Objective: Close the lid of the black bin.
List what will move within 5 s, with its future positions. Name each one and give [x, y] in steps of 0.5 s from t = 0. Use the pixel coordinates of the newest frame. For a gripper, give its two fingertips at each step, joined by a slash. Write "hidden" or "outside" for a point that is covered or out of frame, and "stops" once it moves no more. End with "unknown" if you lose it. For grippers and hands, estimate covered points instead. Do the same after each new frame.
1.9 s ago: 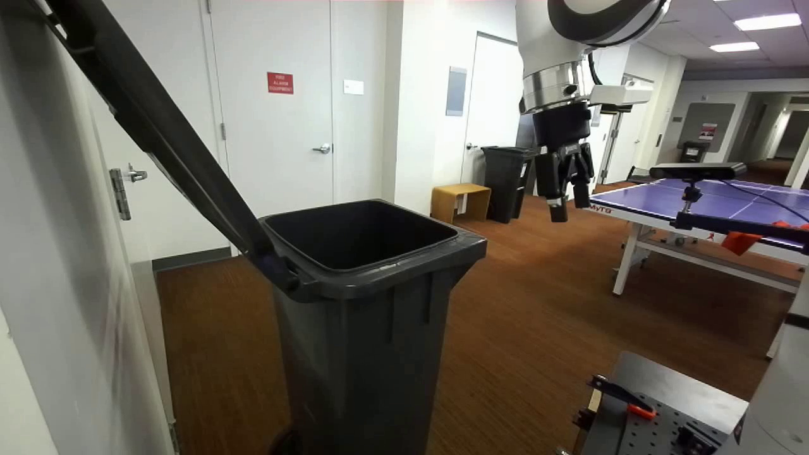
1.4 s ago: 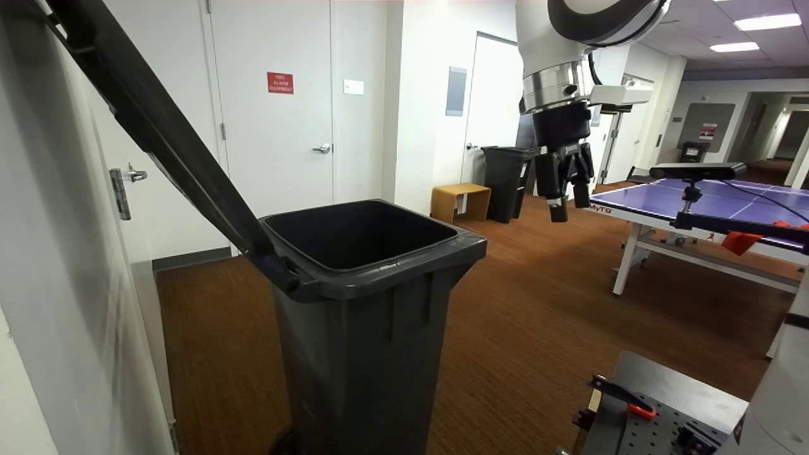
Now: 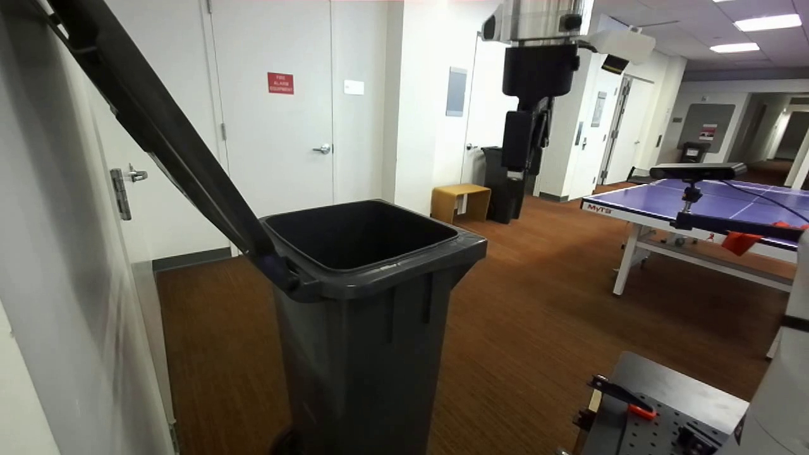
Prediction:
gripper: [527, 173]/[513, 195] [483, 138]/[469, 168] [452, 115]/[439, 145] [334, 30]/[309, 59] [256, 48]/[221, 76] [239, 53]/[195, 75] [226, 34]/[165, 54] [208, 45]/[143, 68] [184, 73]/[121, 99] [139, 80]/[109, 92] [137, 73]/[121, 79]

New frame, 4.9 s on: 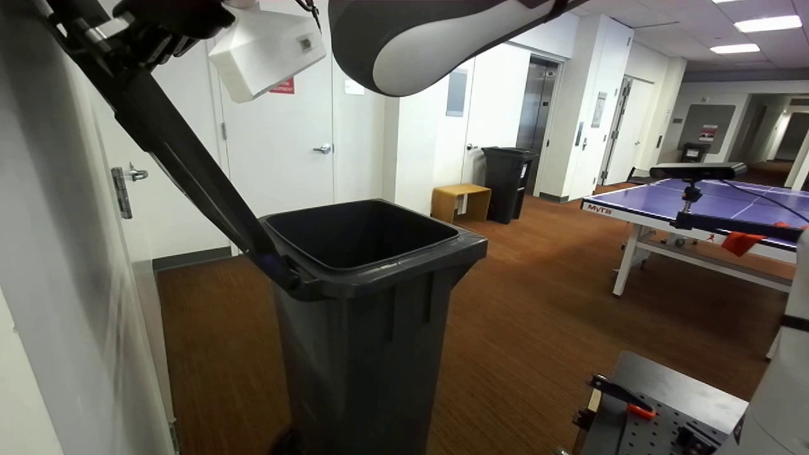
black bin lid: [169, 139] [208, 137] [250, 139] [291, 142] [308, 147] [312, 149] [322, 159] [333, 175] [339, 183] [343, 191] [348, 200]
gripper: [130, 76]/[113, 82] [190, 59]/[175, 62] [286, 59]/[273, 59] [338, 76]/[327, 74] [363, 89]/[353, 87] [370, 95]/[360, 92] [377, 101]/[368, 97] [405, 126]/[396, 121] [413, 137]/[406, 131] [418, 144]/[410, 138] [423, 159]/[415, 153]

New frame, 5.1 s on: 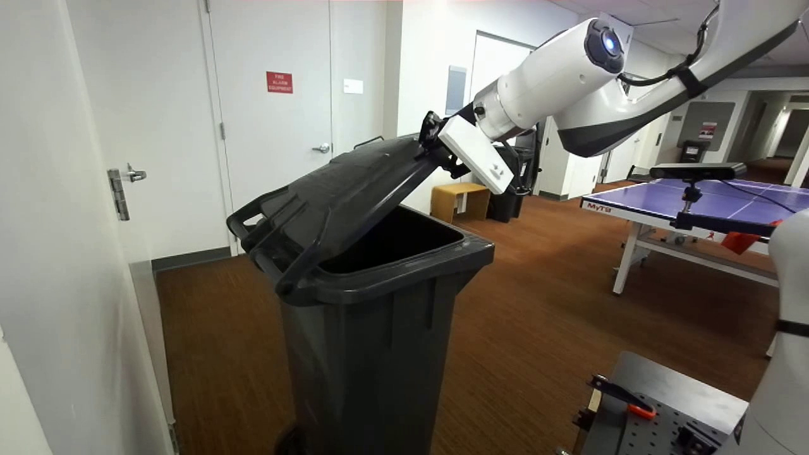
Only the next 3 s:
black bin lid: [349, 202] [356, 215] [364, 228] [369, 236] stops
gripper: [424, 165]/[417, 158] [430, 182]/[423, 175] [457, 219]/[437, 202] [500, 261]/[466, 243] [497, 233]/[465, 215] [485, 261]/[450, 249] [477, 287]/[439, 282]

